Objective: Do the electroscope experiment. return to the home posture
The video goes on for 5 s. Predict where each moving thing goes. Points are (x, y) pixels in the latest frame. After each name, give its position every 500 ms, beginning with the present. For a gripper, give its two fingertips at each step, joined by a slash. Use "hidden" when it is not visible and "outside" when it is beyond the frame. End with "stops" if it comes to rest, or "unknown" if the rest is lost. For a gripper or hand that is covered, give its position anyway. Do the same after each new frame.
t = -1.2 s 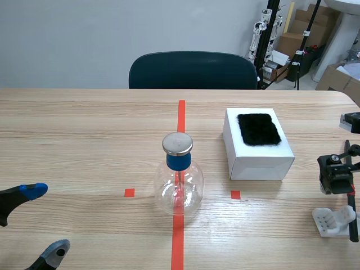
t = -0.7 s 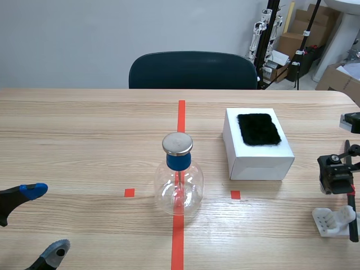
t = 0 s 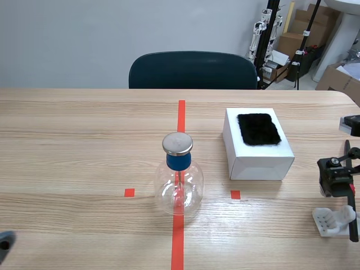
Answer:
robot's left gripper: outside/(9, 235) outside outside outside outside outside outside outside outside outside outside
robot's right gripper: (326, 189)/outside (343, 155)/outside (328, 179)/outside (289, 223)/(322, 162) (250, 252)/(282, 178) (249, 250)/(281, 176) (249, 250)/(282, 176) (250, 251)/(282, 178) (248, 245)/(281, 171) stops

